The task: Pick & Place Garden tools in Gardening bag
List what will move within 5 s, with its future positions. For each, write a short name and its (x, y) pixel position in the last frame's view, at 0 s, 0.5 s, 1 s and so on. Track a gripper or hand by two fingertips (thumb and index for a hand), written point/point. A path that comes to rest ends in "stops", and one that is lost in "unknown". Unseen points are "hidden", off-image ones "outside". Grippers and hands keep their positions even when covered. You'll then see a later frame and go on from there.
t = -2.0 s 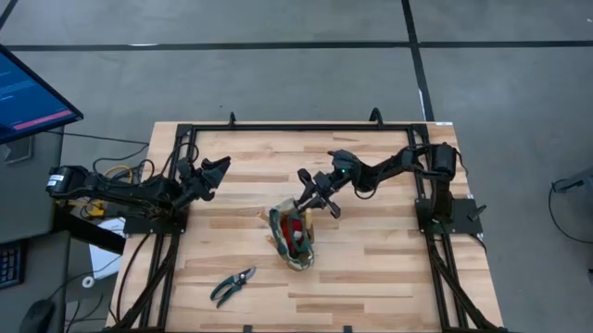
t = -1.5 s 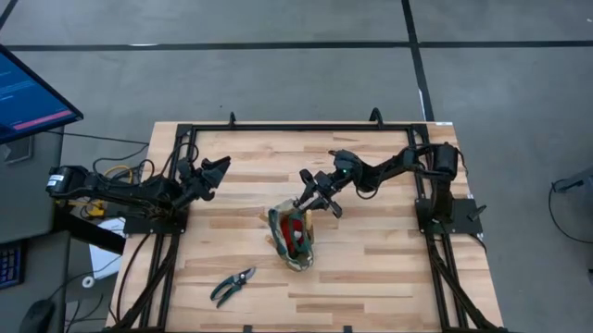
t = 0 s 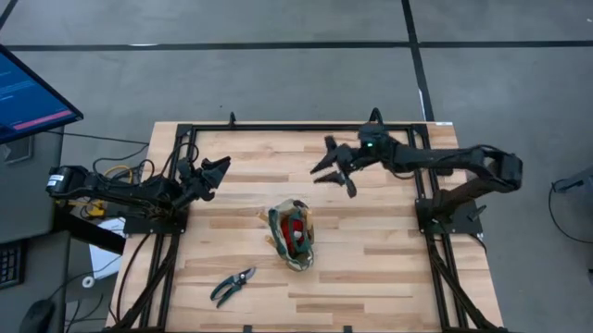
robot's left gripper: (230, 158)/(229, 162) (230, 158)/(229, 162) (230, 158)/(229, 162) (230, 158)/(229, 162) (230, 158)/(229, 162) (230, 158)/(229, 162) (235, 169)/(231, 174) (254, 210)/(253, 213) (237, 274)/(237, 274) (222, 290)/(222, 290) (210, 286)/(210, 286)
robot's right gripper: (313, 183)/(310, 175) (294, 192)/(293, 192) (290, 202)/(290, 202) (293, 205)/(293, 205) (292, 209)/(292, 209) (291, 213)/(291, 213) (301, 197)/(301, 197) (333, 195)/(333, 195) (334, 207)/(334, 207) stops

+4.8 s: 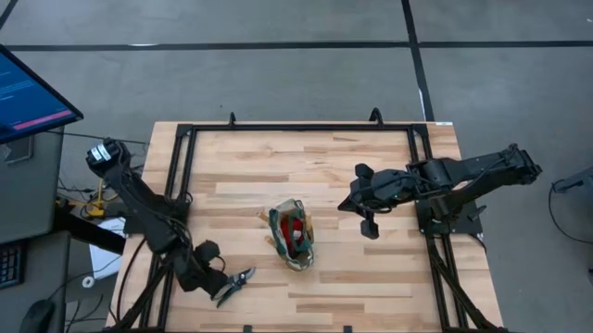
green-handled pruning shears: (232, 286) (232, 286) (232, 286) (232, 286) (232, 286) (237, 273) (248, 233) (260, 216) (263, 216) (267, 214) (269, 215)
robot's left gripper: (210, 285)/(210, 285) (210, 286)/(213, 290) (210, 289)/(216, 297) (207, 286)/(213, 295) (210, 294)/(215, 303) (212, 297)/(213, 299) (236, 265)/(237, 264) (253, 234)/(254, 233) (256, 238)/(256, 236) (259, 233)/(260, 230) (260, 233)/(261, 231)
robot's right gripper: (338, 208)/(338, 208) (340, 209)/(340, 209) (340, 205)/(340, 205) (340, 206)/(340, 206) (340, 208)/(340, 208) (340, 208)/(340, 208) (319, 205)/(319, 205) (286, 220)/(283, 208) (275, 226)/(268, 213) (275, 227)/(269, 215) (270, 230)/(264, 220)

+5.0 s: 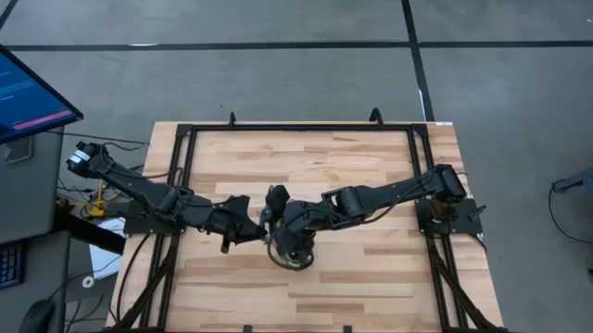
green-handled pruning shears: (269, 215) (271, 219) (282, 210) (293, 212) (304, 256) (315, 301) (311, 306) (297, 285) (286, 266) (284, 265) (276, 265)
robot's left gripper: (260, 233)/(261, 231) (260, 232)/(261, 229) (257, 225)/(259, 216) (245, 190)/(240, 184) (243, 193)/(238, 190) (244, 184)/(239, 183) (246, 185)/(243, 184) stops
robot's right gripper: (270, 230)/(264, 220) (269, 227)/(267, 223) (272, 225)/(270, 221) (300, 199)/(299, 193) (318, 257)/(318, 250) (322, 305)/(323, 298) (311, 292)/(311, 286) (297, 275)/(298, 270) (287, 264)/(288, 258) (285, 263)/(286, 258) (277, 268)/(278, 263)

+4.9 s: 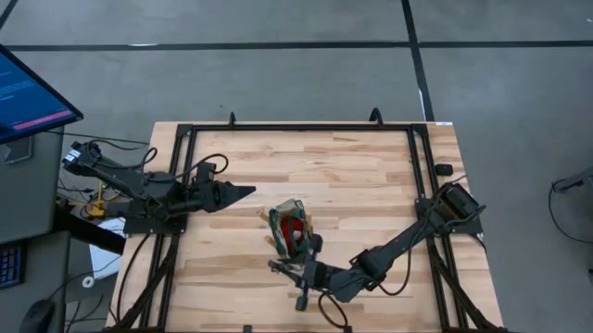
green-handled pruning shears: (275, 266) (278, 261) (281, 259) (285, 259) (289, 259) (293, 257) (296, 255) (299, 252) stops
robot's right gripper: (277, 267)/(278, 262) (280, 265)/(281, 260) (280, 260)/(282, 255) (282, 260)/(284, 255) (292, 262)/(293, 257) (290, 261)/(292, 257) (290, 257)/(293, 253) (297, 251)/(299, 247) (295, 250)/(300, 242) (295, 258)/(304, 241) (304, 262)/(311, 242)

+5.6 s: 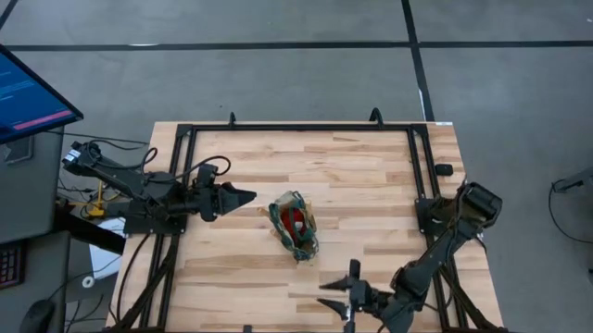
robot's left gripper: (248, 191)/(244, 193) (249, 191)/(245, 194) (249, 191)/(245, 194) (249, 194)/(245, 197) (248, 196)/(244, 199) (230, 181)/(224, 184) (204, 159)/(204, 159) (203, 149)/(203, 149) (212, 163)/(212, 163) (219, 175)/(219, 175) (223, 188)/(223, 188)
robot's right gripper: (318, 298)/(320, 287) (299, 281)/(299, 280) (291, 259)/(291, 259) (290, 255)/(290, 255) (294, 254)/(294, 254) (308, 241)/(308, 241) (363, 174)/(363, 174) (395, 158)/(395, 158) (400, 162)/(400, 162) (385, 173)/(385, 173) (380, 178)/(380, 178)

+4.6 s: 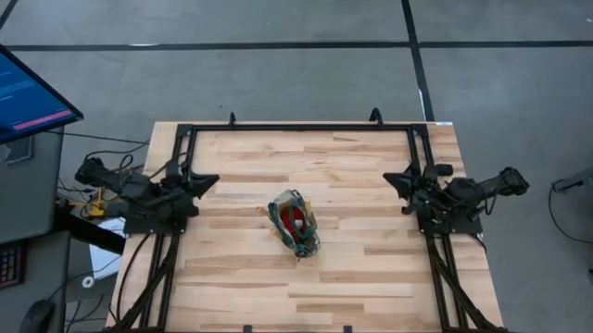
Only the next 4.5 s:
human hand: outside outside outside outside outside outside (17, 326)/(35, 328) (34, 315)/(55, 320) stops
robot's left gripper: (219, 176)/(219, 176) (224, 190)/(224, 190) (232, 206)/(232, 206) (231, 219)/(231, 219) (233, 215)/(233, 215) (235, 217)/(235, 218) (233, 201)/(233, 202) (234, 191)/(234, 191) stops

